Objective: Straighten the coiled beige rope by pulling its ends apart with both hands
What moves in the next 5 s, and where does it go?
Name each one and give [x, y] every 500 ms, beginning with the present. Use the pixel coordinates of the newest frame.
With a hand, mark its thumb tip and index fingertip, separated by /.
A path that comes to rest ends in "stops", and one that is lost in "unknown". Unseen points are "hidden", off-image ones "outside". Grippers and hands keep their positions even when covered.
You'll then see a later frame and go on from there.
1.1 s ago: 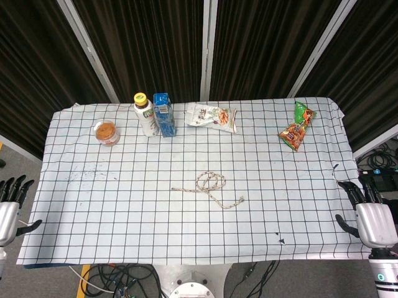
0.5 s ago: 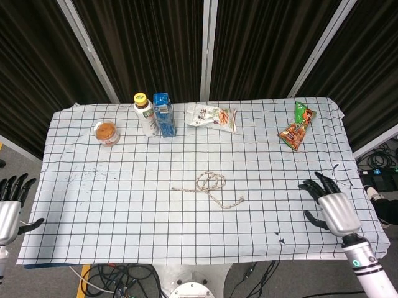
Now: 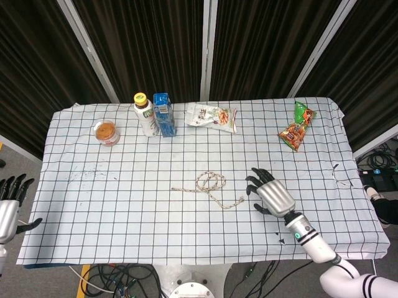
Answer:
left robot hand: [41, 219]/[34, 179] [42, 219]/[34, 179] [42, 220]/[34, 181] [42, 221]/[35, 181] [43, 220]/[35, 180] [86, 197]/[93, 162] [150, 191]/[157, 173] [174, 195]/[179, 184] [183, 193]/[186, 187] stops
right robot hand: [255, 205]/[248, 194] [241, 205]/[236, 199] [237, 206]/[233, 202] [236, 206]/[233, 202] [236, 205]/[234, 202] [243, 194]/[240, 191] [246, 186]/[243, 184] stops

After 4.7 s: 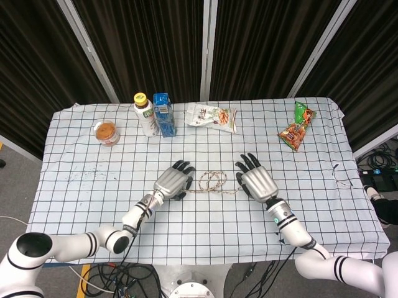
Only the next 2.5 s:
left robot hand: [185, 194]/[187, 189] [186, 192]/[187, 189] [177, 189]/[178, 186] [136, 179]/[137, 176] [118, 179]/[119, 175] [115, 181]/[116, 178]
right robot hand: [243, 186]/[240, 183] [243, 186]/[241, 183] [252, 184]/[249, 181] [284, 181]/[282, 178] [302, 183]/[300, 180] [303, 188]/[301, 185]

